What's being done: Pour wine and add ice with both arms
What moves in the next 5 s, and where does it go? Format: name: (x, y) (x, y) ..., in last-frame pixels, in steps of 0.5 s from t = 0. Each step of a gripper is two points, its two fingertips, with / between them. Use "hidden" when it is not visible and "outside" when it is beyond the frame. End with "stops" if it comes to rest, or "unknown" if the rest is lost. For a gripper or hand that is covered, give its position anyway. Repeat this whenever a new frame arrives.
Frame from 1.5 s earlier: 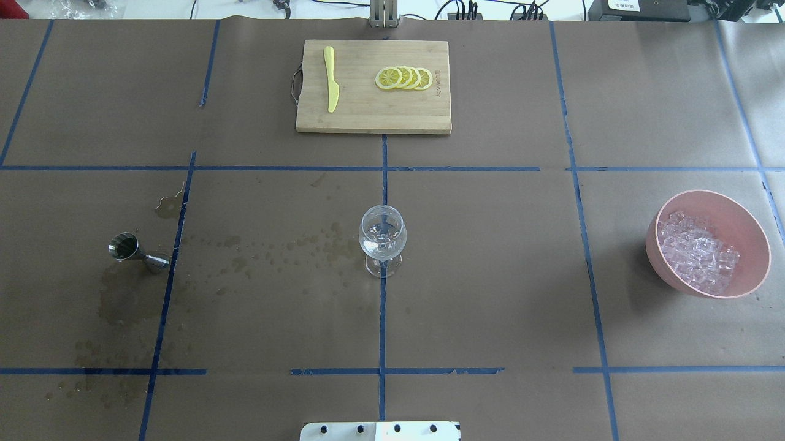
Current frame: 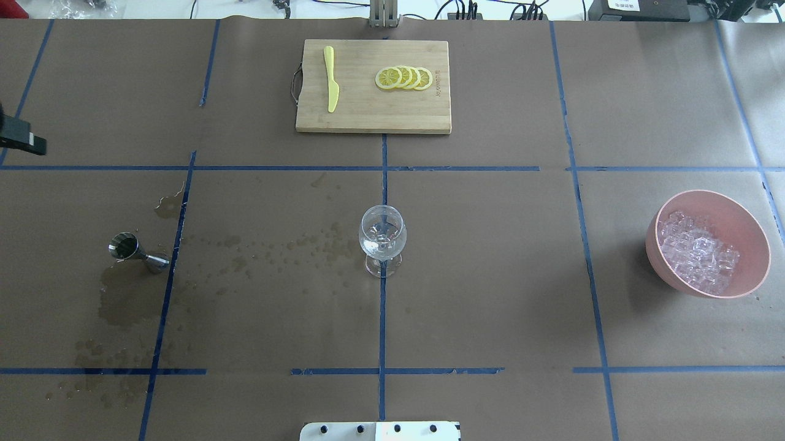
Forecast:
robot's left gripper: outside/(52, 156) (37, 228)/(87, 220) (70, 267)/(119, 257) (80, 272)/(129, 264) (87, 269)/(136, 265) (118, 264)/(167, 261) (120, 259)/(168, 256) (123, 255)/(170, 253) (128, 251)/(165, 249) (132, 250)/(162, 248) (137, 249)/(158, 247)

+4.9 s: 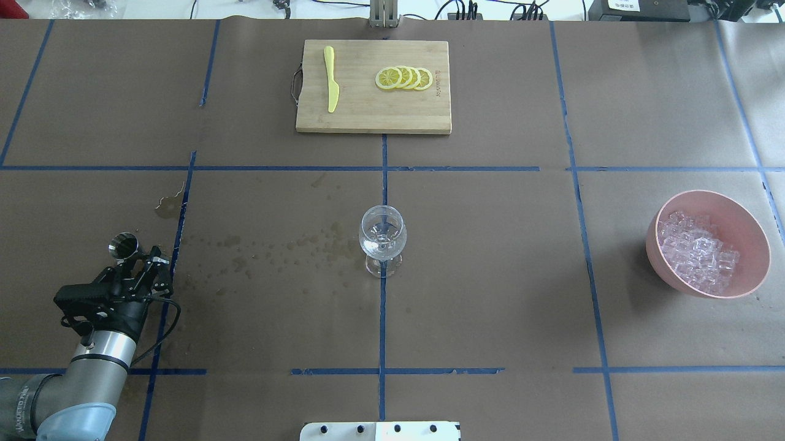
steel jigger: (136, 252) (133, 233) (129, 214) (127, 188) (131, 163) (172, 146) (244, 142) (288, 141) (306, 158) (317, 174) (326, 187)
robot's left gripper: (137, 249)/(158, 247) (143, 243)/(154, 242) (135, 219)/(146, 217) (133, 180)/(145, 180) (146, 154)/(159, 155) (190, 140)/(203, 142) (252, 140)/(264, 144) (293, 140)/(305, 146) (307, 157)/(318, 163) (312, 173)/(324, 179) (319, 182)/(331, 188)
robot's right gripper: outside outside outside outside outside outside (781, 119)/outside (755, 128)/outside stops

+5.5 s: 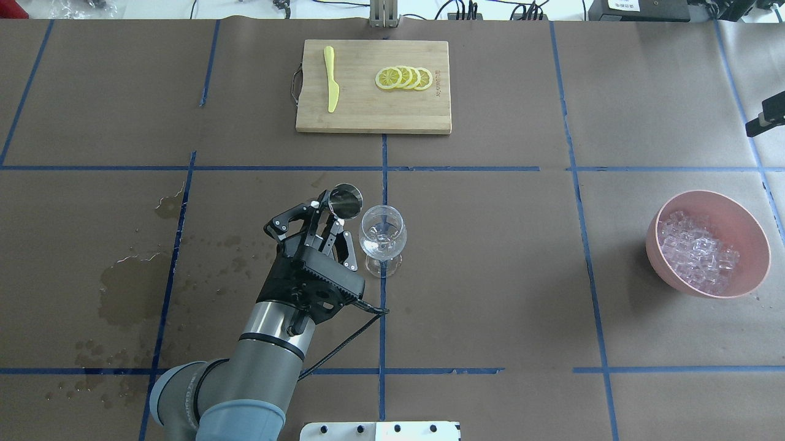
steel jigger: (339, 202) (343, 205) (343, 204) (340, 203) (339, 198) (335, 190) stops
robot's left gripper: (327, 192)/(338, 199) (332, 193)/(341, 201) (333, 189)/(341, 197) (333, 187)/(339, 195) (335, 184)/(339, 193) (331, 171)/(335, 180) (331, 169)/(334, 178) (335, 172)/(338, 180) (336, 172)/(338, 180) (334, 169)/(338, 178) (329, 175)/(337, 182)

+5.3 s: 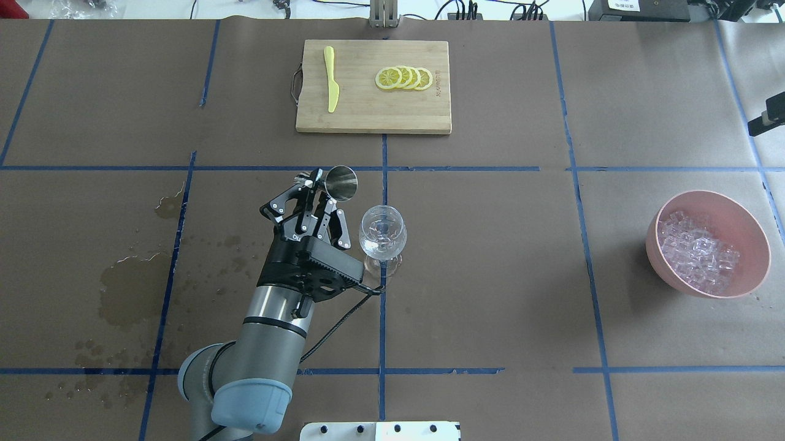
steel jigger: (332, 184) (301, 177) (271, 169) (238, 165) (198, 165) (173, 169) (156, 173) (137, 172) (118, 171) stops
robot's left gripper: (318, 170)/(329, 177) (277, 167)/(289, 173) (264, 163)/(276, 168) (244, 157)/(256, 163) (201, 159)/(213, 164) (182, 169)/(193, 173) (137, 175)/(149, 178) (118, 164)/(130, 166) (118, 166)/(130, 168) (122, 170)/(134, 172) (126, 170)/(138, 172)
robot's right gripper: (751, 127)/outside (751, 126)/outside (751, 126)/outside (751, 127)/outside (749, 130)/outside (744, 134)/outside (721, 152)/(774, 159) (709, 199)/(759, 203) (705, 234)/(755, 230) (697, 240)/(746, 235) (688, 239)/(737, 241)

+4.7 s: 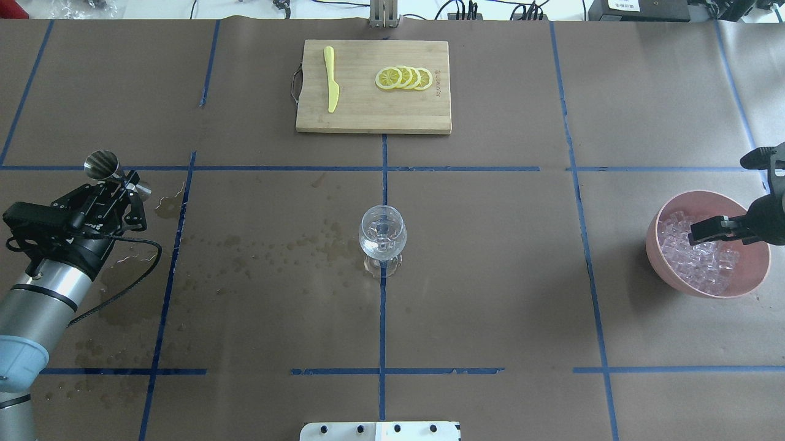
steel jigger: (114, 174) (118, 175) (122, 176) (126, 176) (130, 176) (139, 179) (136, 186) (134, 207) (138, 223) (140, 232) (140, 235)
clear ice cube: (699, 246) (699, 246) (699, 246) (698, 246) (697, 246) (702, 239) (708, 229) (706, 221) (702, 217) stops
robot's left gripper: (124, 170)/(136, 172) (127, 171)/(139, 173) (130, 172)/(142, 174) (133, 172)/(144, 174) (138, 172)/(150, 174) (147, 175)/(158, 177) (143, 183)/(154, 185) (141, 204)/(152, 205) (147, 223)/(157, 224) (146, 228)/(157, 229) (139, 228)/(164, 231)
robot's right gripper: (694, 238)/(743, 236) (686, 242)/(733, 244) (684, 244)/(721, 245) (686, 244)/(718, 245) (694, 244)/(709, 245) (701, 237)/(715, 237) (706, 226)/(720, 227) (704, 217)/(718, 218) (701, 213)/(715, 214) stops

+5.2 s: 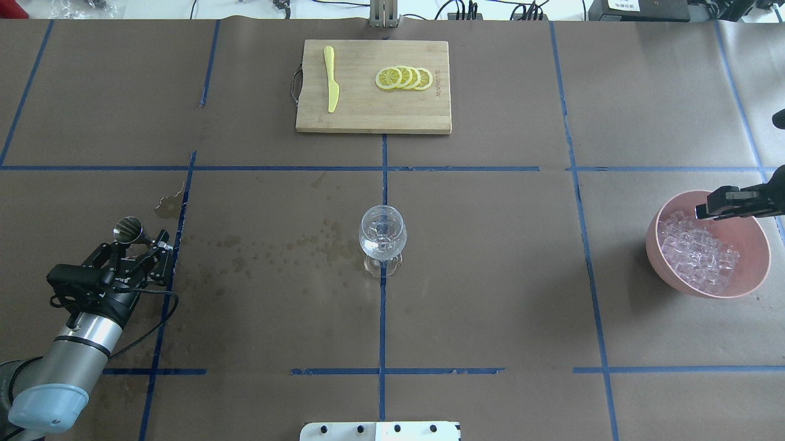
clear ice cube: (699, 214) (696, 212) (685, 212) (666, 200) (609, 183) (507, 176) (422, 197) (389, 213) (381, 223) (383, 232) (383, 234)
robot's left gripper: (139, 228)/(165, 230) (128, 232)/(174, 239) (123, 249)/(169, 259) (109, 279)/(156, 290) (102, 316)/(148, 328) (96, 345)/(141, 356) (83, 351)/(128, 360) (75, 354)/(121, 363) (69, 356)/(117, 364) (51, 335)/(99, 348) (28, 261)/(78, 281)
robot's right gripper: (699, 210)/(713, 211) (695, 207)/(709, 208) (685, 210)/(699, 211) (654, 186)/(667, 189) (596, 171)/(608, 175) (504, 167)/(517, 172) (409, 192)/(423, 196) (379, 207)/(394, 210) (373, 209)/(390, 213) (359, 203)/(408, 216) (368, 196)/(423, 211)

